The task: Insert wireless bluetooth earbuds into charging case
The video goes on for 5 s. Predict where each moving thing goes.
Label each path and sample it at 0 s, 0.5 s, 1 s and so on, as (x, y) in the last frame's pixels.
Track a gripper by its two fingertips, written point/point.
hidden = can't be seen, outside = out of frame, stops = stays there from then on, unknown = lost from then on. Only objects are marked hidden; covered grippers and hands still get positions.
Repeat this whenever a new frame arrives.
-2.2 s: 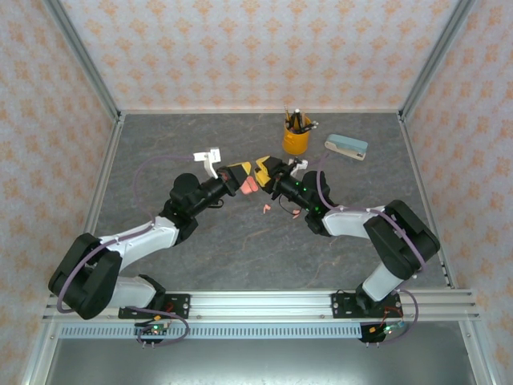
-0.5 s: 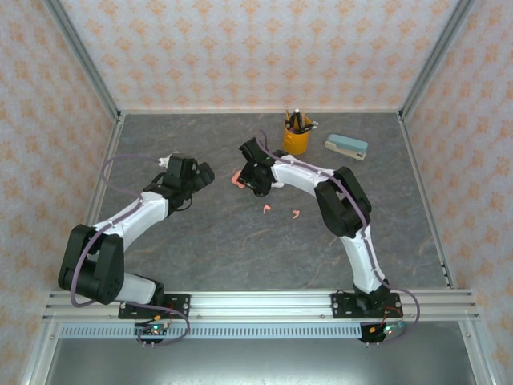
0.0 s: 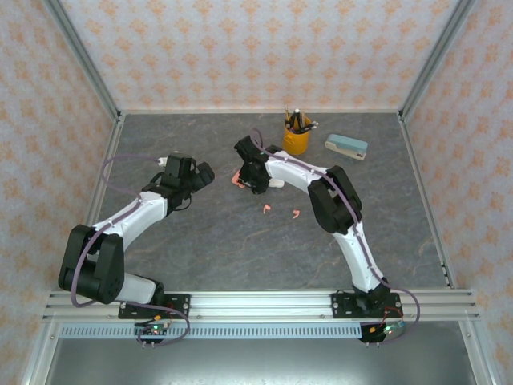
pink earbud charging case: (240, 179) (239, 179) (244, 185) (245, 201) (248, 204) (263, 207) (267, 203) (267, 201) (265, 200) stops
left gripper: (212, 179)/(208, 170) (212, 177)/(208, 168) (214, 176)/(210, 168) (217, 184)/(213, 174) (231, 187)/(227, 177) (255, 189)/(252, 185) (267, 198)/(264, 194) (264, 204)/(263, 198) (264, 205)/(262, 199) (258, 207)/(258, 202) (247, 197)/(249, 189)
right gripper: (241, 183)/(250, 177) (239, 182)/(249, 181) (243, 189)/(252, 188) (247, 203)/(250, 199) (252, 206)/(250, 200) (270, 210)/(268, 204) (274, 206)/(272, 200) (274, 205)/(272, 198) (273, 204)/(271, 197) stops

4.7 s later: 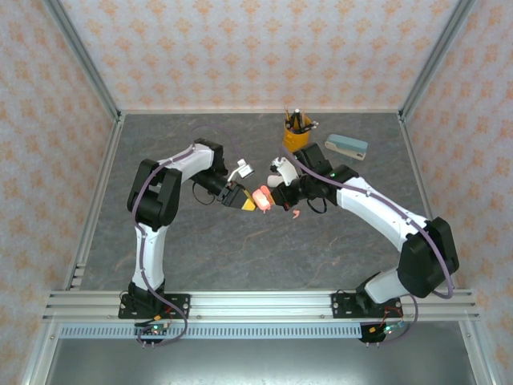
pink earbud charging case: (263, 198) (266, 194) (271, 187) (272, 185) (274, 184) (273, 183) (271, 182) (268, 176) (260, 162) (256, 160) (255, 161)
left gripper: (255, 209)/(256, 203) (239, 187)/(244, 177) (240, 149)/(244, 134) (279, 127)/(281, 116) (259, 105)/(260, 93) (246, 107)/(245, 96) (250, 136)/(249, 127) (253, 160)/(250, 151) stops
right gripper: (272, 202)/(269, 196) (274, 199)/(271, 192) (279, 193)/(277, 186) (280, 191)/(278, 184) (282, 190)/(279, 183) (281, 189)/(279, 182) (279, 188)/(277, 181) (276, 182)/(273, 175) (268, 168)/(265, 161) (264, 165)/(262, 158) (263, 165)/(261, 158)

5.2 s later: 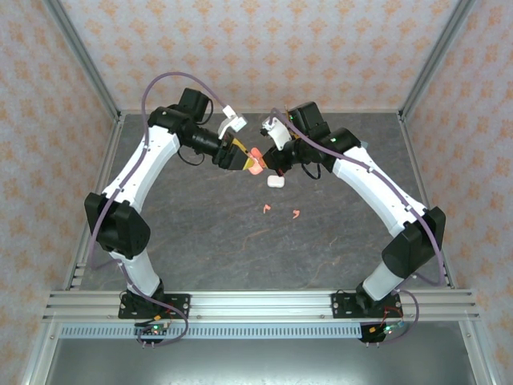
pink earbud charging case: (255, 161) (256, 162) (256, 163) (257, 163) (253, 165) (240, 166) (230, 161) (222, 156) (215, 147) (212, 143) (211, 142)
left gripper: (254, 164)/(249, 155) (256, 167)/(252, 159) (256, 168)/(254, 161) (257, 169)/(255, 162) (252, 171)/(251, 165) (242, 174)/(239, 168) (235, 170)/(227, 165) (228, 163)/(215, 158) (222, 153)/(208, 150) (220, 149)/(204, 146) (219, 148)/(203, 146)
right gripper: (263, 165)/(261, 158) (263, 166)/(261, 159) (264, 167)/(261, 159) (266, 167)/(263, 157) (276, 169)/(274, 157) (289, 177)/(290, 166) (284, 191)/(287, 182) (270, 196)/(277, 191) (261, 198)/(272, 197) (257, 204)/(271, 205) (256, 208)/(272, 210)

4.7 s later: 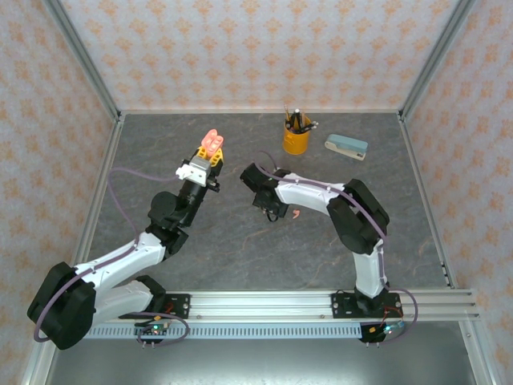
pink earbud charging case: (212, 143) (211, 142) (209, 142) (208, 142) (207, 143) (202, 141) stops
left gripper: (220, 148)/(204, 146) (219, 148)/(203, 146) (217, 148)/(200, 145) (216, 148)/(199, 145) (216, 148)/(198, 146) (212, 147)/(193, 146) stops
right gripper: (256, 207)/(272, 209) (256, 209)/(272, 210) (256, 209)/(272, 210) (256, 210)/(273, 212) (256, 211)/(273, 212) (256, 213)/(274, 213) (258, 215)/(276, 214) stops

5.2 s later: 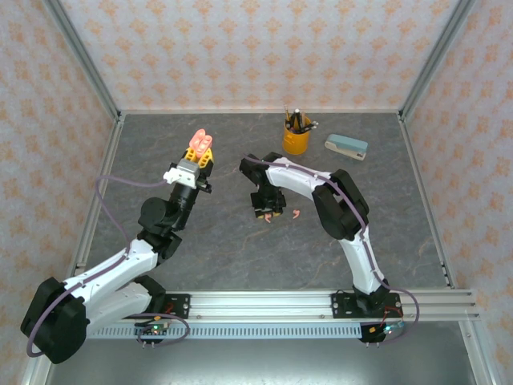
pink earbud: (268, 217) (268, 218) (265, 212) (263, 206) (265, 207) (267, 208) (268, 213) (272, 217) stops
right gripper: (261, 217)/(276, 215) (264, 217)/(272, 216) (263, 211)/(269, 210) (261, 204)/(266, 203) (263, 205)/(268, 204) (265, 205)/(270, 205) (266, 210)/(271, 210) (269, 215)/(275, 214) stops

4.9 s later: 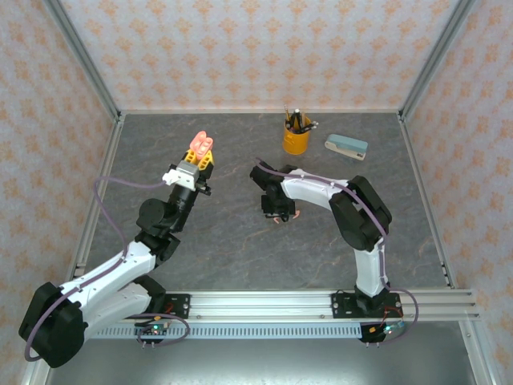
pink earbud charging case: (201, 144) (203, 146) (207, 148) (218, 149) (223, 146) stops
left gripper: (210, 151)/(191, 149) (212, 152)/(193, 150) (216, 155)/(197, 152) (225, 156)/(208, 151) (230, 154)/(213, 149) stops
right gripper: (273, 217)/(279, 217) (270, 209)/(276, 208) (264, 172)/(266, 168) (258, 134)/(261, 128) (243, 128)/(245, 122) (230, 134)/(232, 129) (224, 139)/(227, 133) (219, 143)/(222, 137) stops

